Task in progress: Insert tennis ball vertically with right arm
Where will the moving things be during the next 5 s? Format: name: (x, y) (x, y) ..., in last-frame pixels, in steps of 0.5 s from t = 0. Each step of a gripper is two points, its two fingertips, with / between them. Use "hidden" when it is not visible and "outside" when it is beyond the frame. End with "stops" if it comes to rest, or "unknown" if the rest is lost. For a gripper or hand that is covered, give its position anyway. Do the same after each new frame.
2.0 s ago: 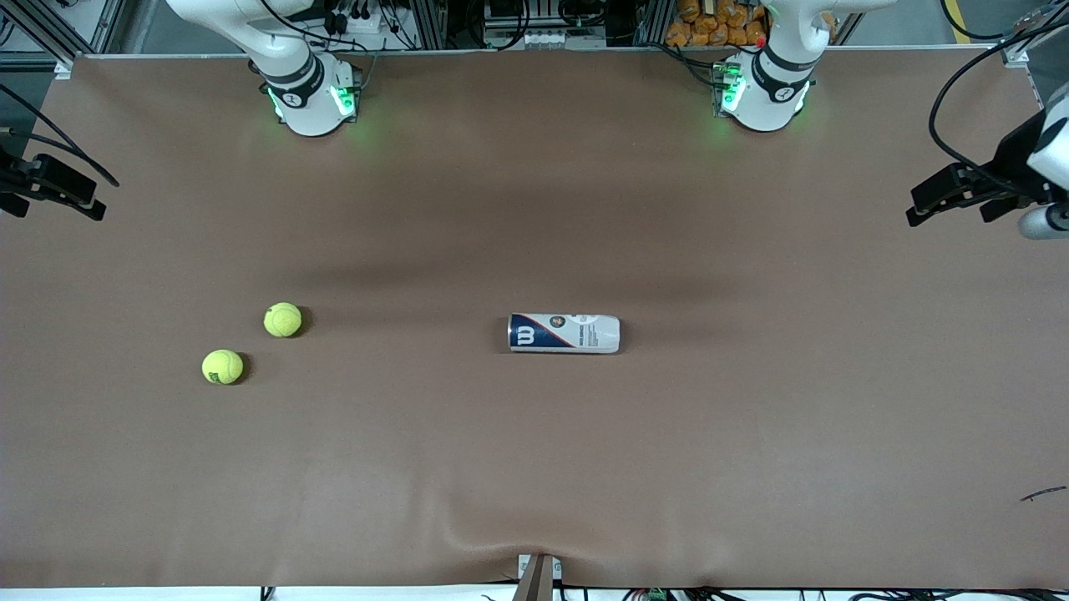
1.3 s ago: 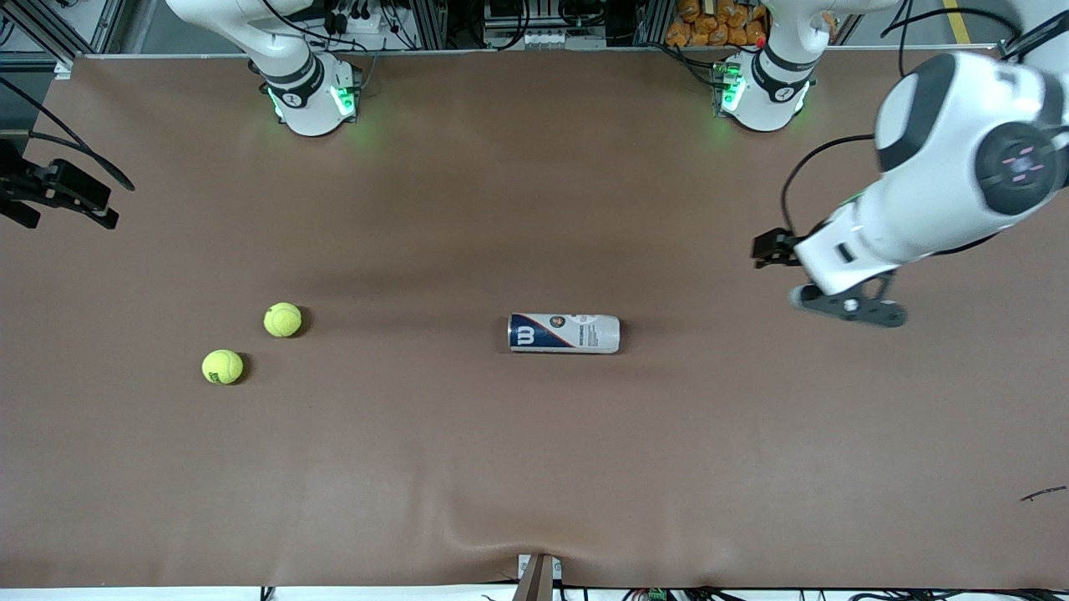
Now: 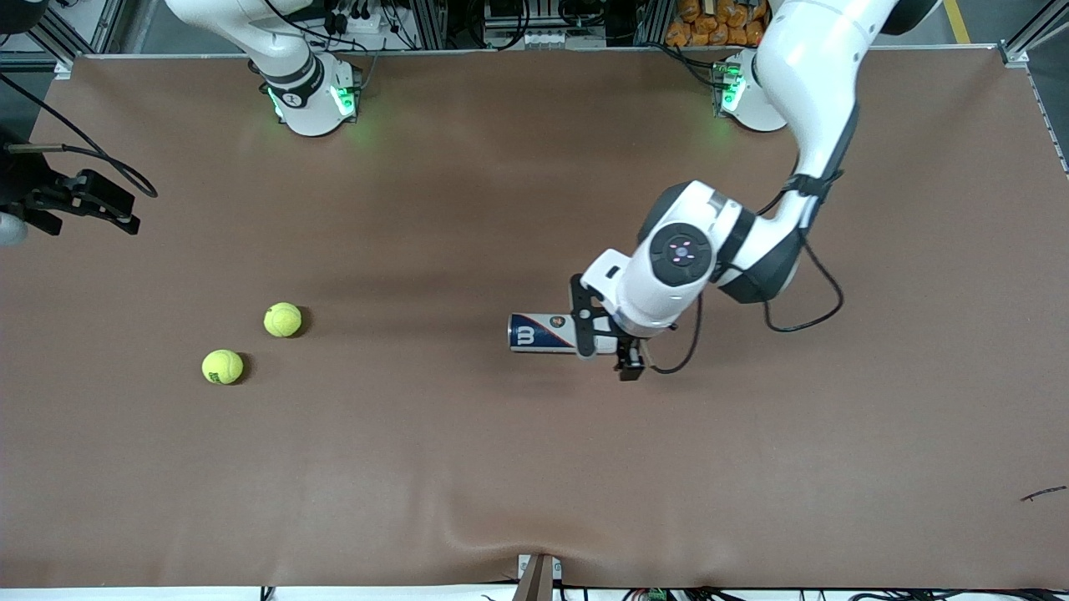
white and blue tennis ball can: (565, 334) (564, 334) (553, 334) (555, 335) (557, 338) (553, 345) (532, 357) (499, 341) (472, 317) (467, 306) (465, 300)
robot's left gripper: (612, 318)/(619, 367) (571, 319)/(576, 362) (555, 318)/(560, 360) (555, 317)/(558, 357) (556, 328)/(557, 356) (555, 335)/(559, 368) (538, 346)/(540, 383) (507, 334)/(507, 371) (476, 310)/(476, 345) (467, 295)/(464, 327) (465, 290)/(462, 321)
robot's right gripper: (63, 229)/(135, 228) (29, 228)/(101, 232) (26, 236)/(99, 239) (39, 247)/(111, 251) (63, 255)/(134, 256) (64, 255)/(135, 256) (55, 255)/(127, 257) (76, 254)/(146, 254) (147, 268)/(207, 269) (217, 301)/(264, 310) (251, 320)/(292, 330)

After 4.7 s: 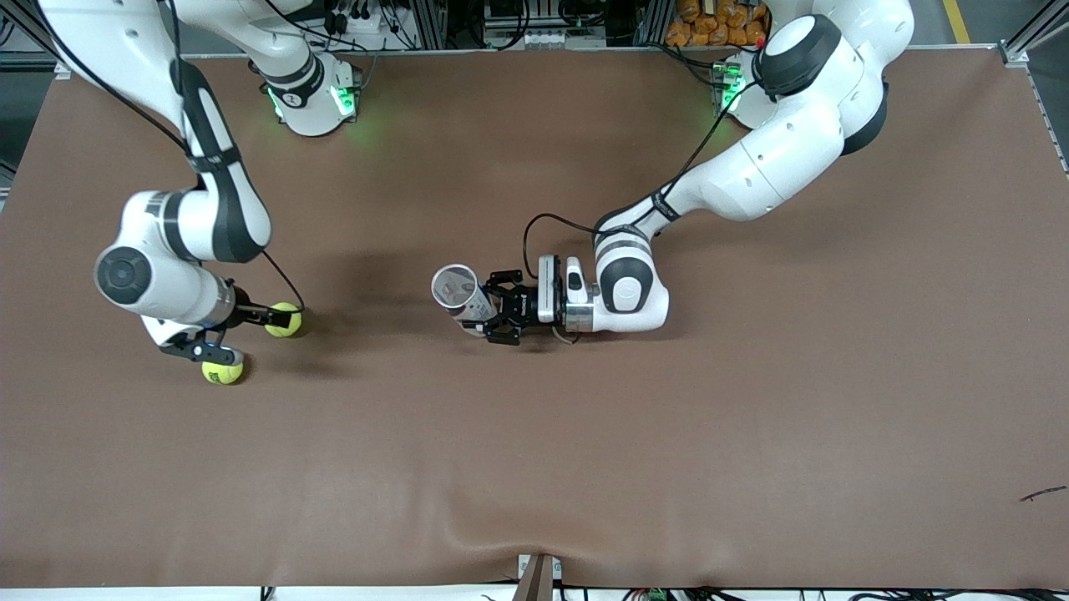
yellow tennis ball: (282, 319) (283, 319) (285, 319) (337, 298) (390, 278) (444, 278) (454, 285) (458, 288) stops
robot's right gripper: (238, 314)/(282, 323) (260, 319)/(300, 329) (267, 318)/(295, 326) (263, 290)/(296, 298) (360, 267)/(393, 280) (427, 274)/(456, 292) (443, 279)/(471, 298) (434, 272)/(474, 299) (401, 269)/(443, 298) (258, 322)/(302, 347) (181, 369)/(228, 379)

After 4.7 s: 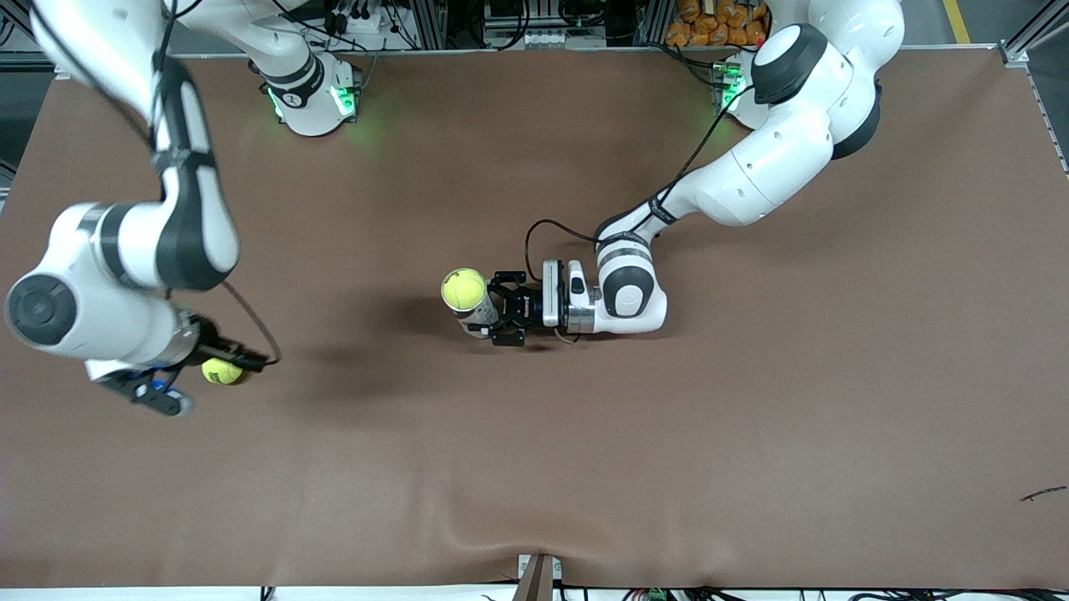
yellow tennis ball: (222, 367) (222, 367) (222, 367) (235, 364) (251, 360) (292, 344) (399, 294) (448, 274) (461, 284) (466, 289) (471, 295)
robot's right gripper: (216, 340)/(262, 361) (181, 374)/(228, 380) (201, 366)/(245, 370) (202, 366)/(243, 370) (204, 376)/(236, 379) (273, 347)/(305, 353) (389, 289)/(421, 304) (442, 259)/(473, 277) (447, 276)/(477, 295) (445, 279)/(478, 300) (441, 275)/(483, 302)

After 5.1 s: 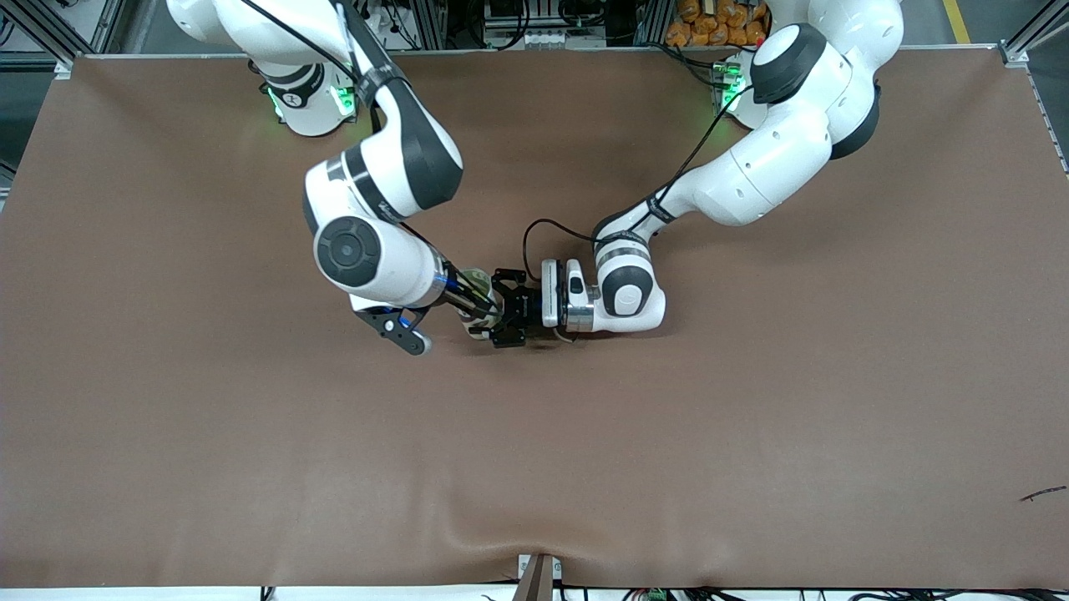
robot's left gripper: (469, 288)/(467, 329) (478, 286)/(477, 330) (514, 278)/(514, 323) (557, 283)/(556, 328) (628, 307)/(626, 352) (697, 316)/(697, 364) (753, 331)/(761, 380) (792, 341)/(807, 390) (842, 318)/(873, 363) (886, 265)/(950, 284) (992, 158)/(1067, 154)
robot's right gripper: (439, 276)/(481, 303) (374, 286)/(420, 310) (274, 311)/(330, 319) (164, 308)/(222, 312) (110, 293)/(168, 293) (89, 255)/(151, 250) (55, 215)/(123, 212) (44, 197)/(111, 199) stops

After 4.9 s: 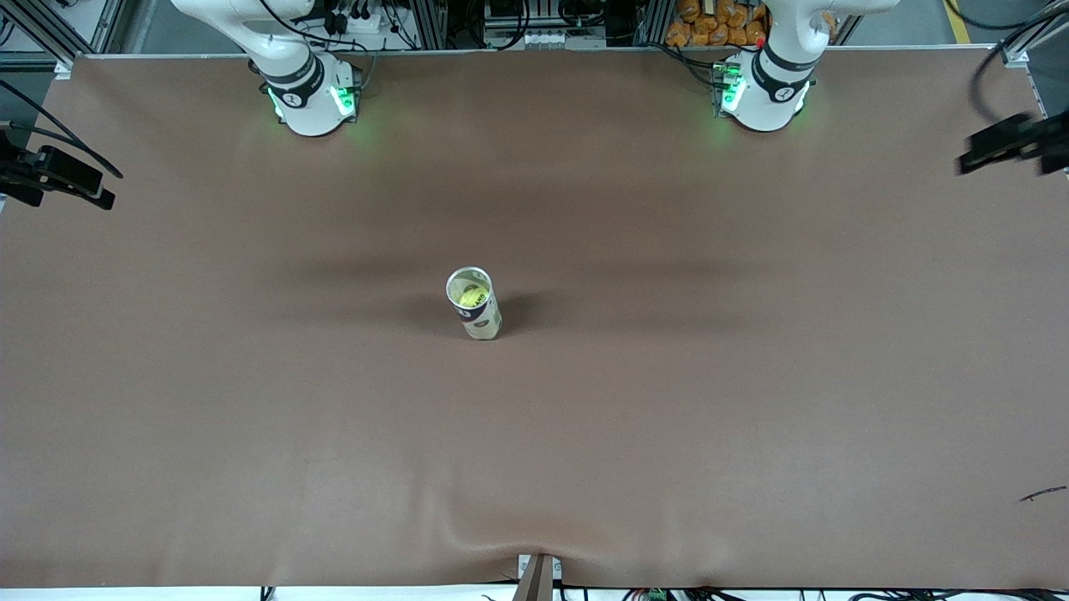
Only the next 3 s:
robot's left gripper: (959, 171)/(1033, 170) (1031, 120)/outside (987, 197)/(1067, 192) (1003, 203)/outside (991, 204)/outside (943, 225)/(1015, 220) (935, 226)/(1006, 220)

